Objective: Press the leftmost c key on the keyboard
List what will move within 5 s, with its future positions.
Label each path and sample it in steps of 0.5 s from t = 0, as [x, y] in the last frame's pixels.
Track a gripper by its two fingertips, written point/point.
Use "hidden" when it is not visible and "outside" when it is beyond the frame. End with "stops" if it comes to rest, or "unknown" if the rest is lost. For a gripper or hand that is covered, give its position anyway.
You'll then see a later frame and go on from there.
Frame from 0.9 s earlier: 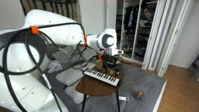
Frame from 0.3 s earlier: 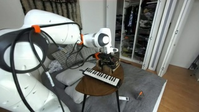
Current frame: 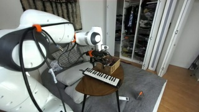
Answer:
gripper: [104, 69]/[95, 68] [97, 67]/[90, 66] [94, 68]/[92, 68] [92, 71]/[92, 71] [90, 73]/[90, 73] [90, 74]/[89, 74] [89, 74]/[89, 74] [90, 74]/[90, 74] stops

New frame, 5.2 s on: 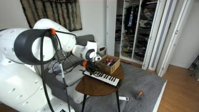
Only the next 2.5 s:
gripper: [91, 75]/[91, 75] [91, 75]/[91, 75] [92, 71]/[92, 71] [93, 68]/[91, 68] [95, 66]/[89, 65] [95, 63]/[87, 62]

